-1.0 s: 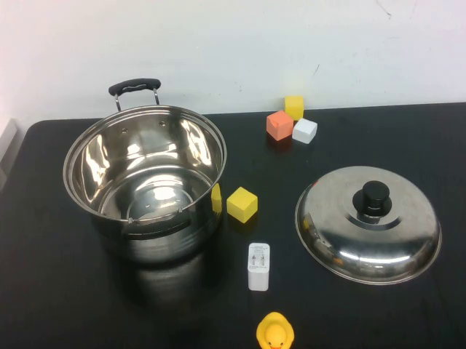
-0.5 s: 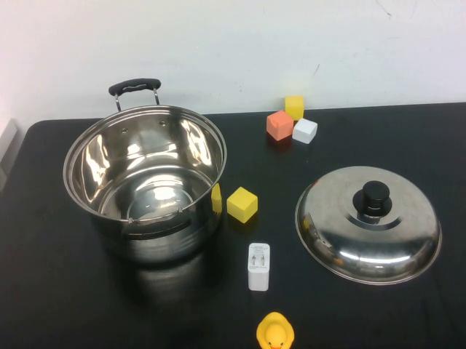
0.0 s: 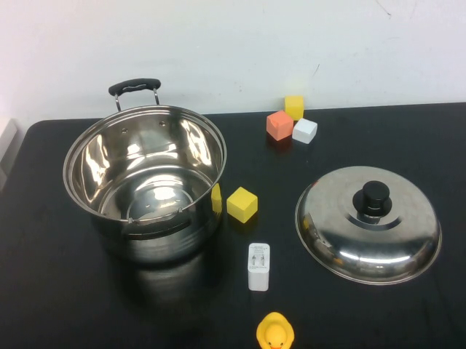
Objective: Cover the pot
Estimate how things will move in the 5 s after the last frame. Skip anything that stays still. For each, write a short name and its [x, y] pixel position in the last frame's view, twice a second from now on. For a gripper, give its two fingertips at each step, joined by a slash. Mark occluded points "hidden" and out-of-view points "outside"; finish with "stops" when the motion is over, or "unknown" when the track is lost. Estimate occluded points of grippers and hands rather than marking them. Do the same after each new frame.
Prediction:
steel lid with black knob: [368, 225] [368, 225] [368, 225] [368, 225] [368, 225] [368, 225] [368, 225] [370, 224] [339, 198] [257, 136] [166, 136]
robot's right gripper: outside outside outside outside [404, 152]/[451, 133] [349, 169]/[383, 155] [351, 180]/[383, 170] [355, 193]/[385, 186] [345, 153]/[369, 144] [254, 81]/[273, 66] [131, 103]/[147, 86]

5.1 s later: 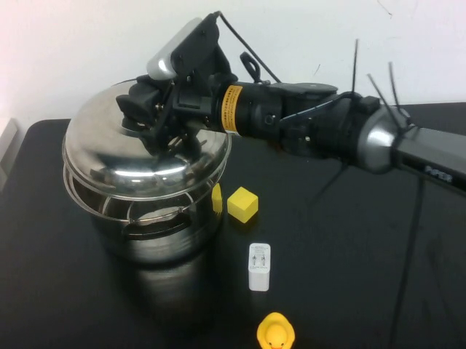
steel lid with black knob: [147, 140] [154, 151] [146, 159] [138, 166] stops
steel pot with black handles: [146, 179] [146, 179] [142, 182] stops
robot's right gripper: [126, 102]/[142, 86] [131, 119]/[145, 104] [112, 137]/[125, 118] [111, 137]/[125, 119] [115, 121]/[131, 96] [180, 26]/[180, 25] [348, 81]/[348, 81] outside outside outside outside

